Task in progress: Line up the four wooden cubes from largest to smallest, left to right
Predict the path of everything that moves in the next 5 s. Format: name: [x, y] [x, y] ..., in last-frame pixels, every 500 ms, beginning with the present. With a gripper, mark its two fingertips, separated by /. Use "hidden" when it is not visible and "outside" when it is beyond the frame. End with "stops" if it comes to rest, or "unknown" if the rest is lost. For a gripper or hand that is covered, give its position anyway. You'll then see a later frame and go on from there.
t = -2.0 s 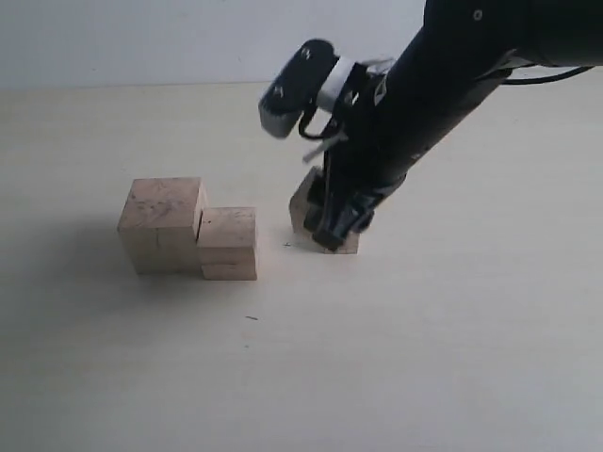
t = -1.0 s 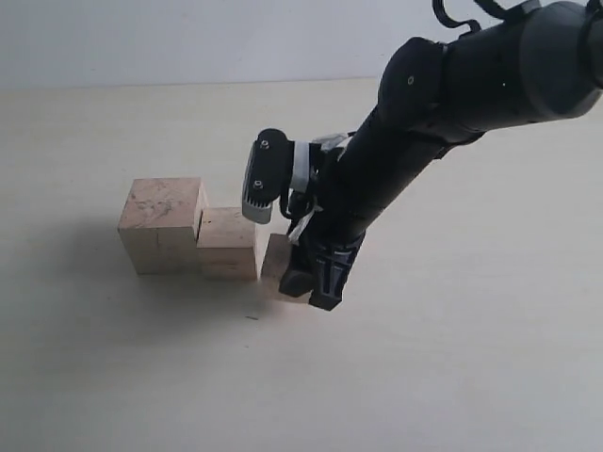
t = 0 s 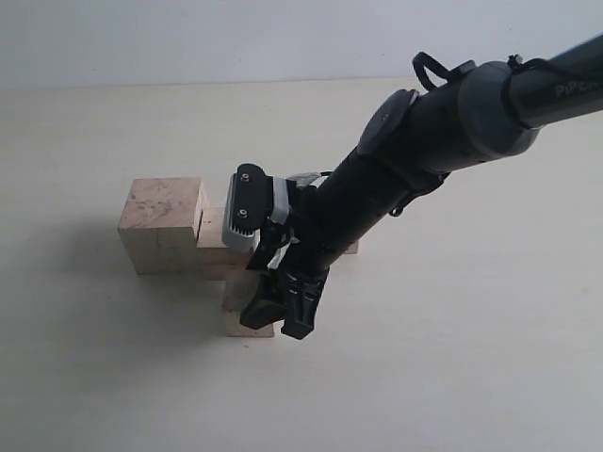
second-smallest wooden cube: [249, 304] [245, 286] [238, 291] [226, 280] [223, 282] [290, 289] [283, 260] [286, 241] [294, 222] [290, 225] [282, 231]
robot's right gripper: [247, 330]/[252, 284] [242, 312]/[249, 268] [238, 324]/[241, 278] [220, 303]/[229, 260] [217, 304]/[226, 260] [286, 316]/[290, 274] [281, 273]/[285, 233] [281, 264]/[283, 224] [296, 238]/[300, 201] [288, 248]/[290, 211] [276, 253]/[277, 216]

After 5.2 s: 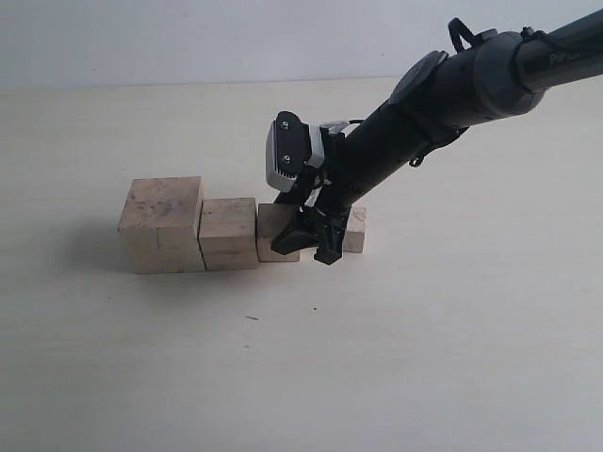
second-smallest wooden cube: [279, 233] [278, 234] [276, 235] [275, 235] [275, 235] [275, 235] [275, 235] [275, 235] [274, 235] [269, 234] [266, 234]
smallest wooden cube: [348, 230] [348, 230] [348, 230] [348, 230] [348, 230] [348, 230] [347, 230] [339, 230] [319, 234] [308, 237] [305, 237]
robot's right gripper: [276, 253]/[276, 215] [274, 252]/[273, 214] [264, 258]/[271, 206] [276, 216]/[291, 171] [345, 224]/[362, 197] [342, 222]/[360, 182] [343, 247]/[359, 208] [342, 245]/[353, 217] [326, 253]/[327, 222] [309, 260]/[312, 230] [307, 261]/[310, 231]

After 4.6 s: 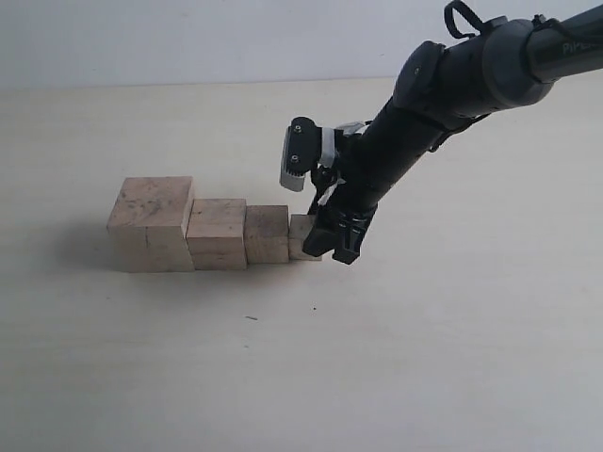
robot's right gripper: [308, 261]/[311, 231] [308, 264]/[311, 231] [321, 235]/[336, 195] [338, 222]/[346, 209] [332, 244]/[339, 234] [327, 243]/[335, 234] [348, 226]/[356, 216] [364, 150]/[364, 150] [395, 94]/[396, 94] [411, 56]/[412, 56] outside

